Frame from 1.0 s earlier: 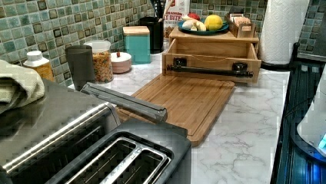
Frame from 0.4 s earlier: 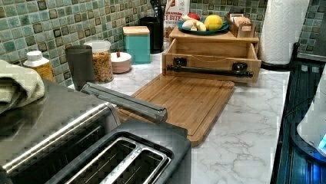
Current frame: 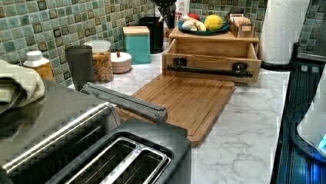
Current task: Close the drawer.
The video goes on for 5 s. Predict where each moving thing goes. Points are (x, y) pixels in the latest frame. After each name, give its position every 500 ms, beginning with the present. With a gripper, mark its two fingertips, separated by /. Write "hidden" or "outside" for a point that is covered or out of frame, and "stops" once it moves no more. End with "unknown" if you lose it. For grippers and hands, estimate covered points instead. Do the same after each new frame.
wooden drawer with black handle: (211, 59) (211, 59) (211, 59) (211, 59) (211, 59) (211, 59) (211, 59) (211, 59) (210, 57) (212, 48) (213, 44)
black robot gripper: (172, 28)/(170, 27) (175, 34)/(173, 32) (179, 39)/(177, 37) (184, 52)/(182, 50) (189, 64)/(188, 61) (195, 75)/(193, 73) (201, 77)/(200, 75) (209, 78)/(208, 76) (209, 77)/(208, 74) (212, 64)/(211, 62) (212, 58)/(211, 56)

